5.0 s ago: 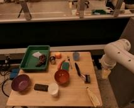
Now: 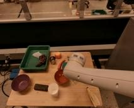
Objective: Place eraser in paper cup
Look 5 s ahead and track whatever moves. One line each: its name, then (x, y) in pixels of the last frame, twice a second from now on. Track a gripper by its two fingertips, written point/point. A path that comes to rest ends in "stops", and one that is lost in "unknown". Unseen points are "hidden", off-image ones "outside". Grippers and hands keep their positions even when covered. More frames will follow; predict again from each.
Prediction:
robot's right gripper: (76, 83)/(66, 68) (75, 82)/(64, 69) (72, 82)/(60, 70) (69, 82)/(56, 70) (67, 82)/(53, 71) (67, 81)/(52, 72) (68, 79)/(54, 70) (71, 75)/(58, 67) (66, 73)/(52, 68) (59, 72)/(44, 73) (54, 75)/(40, 81)

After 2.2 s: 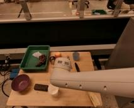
black rectangular eraser: (41, 88) (41, 88) (41, 88) (41, 88) (41, 88) (41, 88) (41, 87) (42, 86) (42, 85) (43, 84) (43, 83)
robot's right gripper: (67, 82)/(53, 71) (66, 81)/(51, 72) (71, 76)/(58, 67) (70, 74)/(56, 67) (64, 72)/(49, 69) (57, 73)/(42, 76) (54, 76)/(40, 83) (51, 79)/(39, 89) (50, 81)/(38, 92) (50, 82)/(38, 93) (49, 83)/(39, 92)

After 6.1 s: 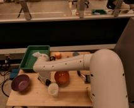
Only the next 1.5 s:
black rectangular eraser: (44, 81) (46, 80) (47, 79) (46, 77)
robot's right gripper: (47, 82)/(45, 84) (49, 81)/(47, 82) (50, 80)/(48, 82) (49, 77)/(47, 79)

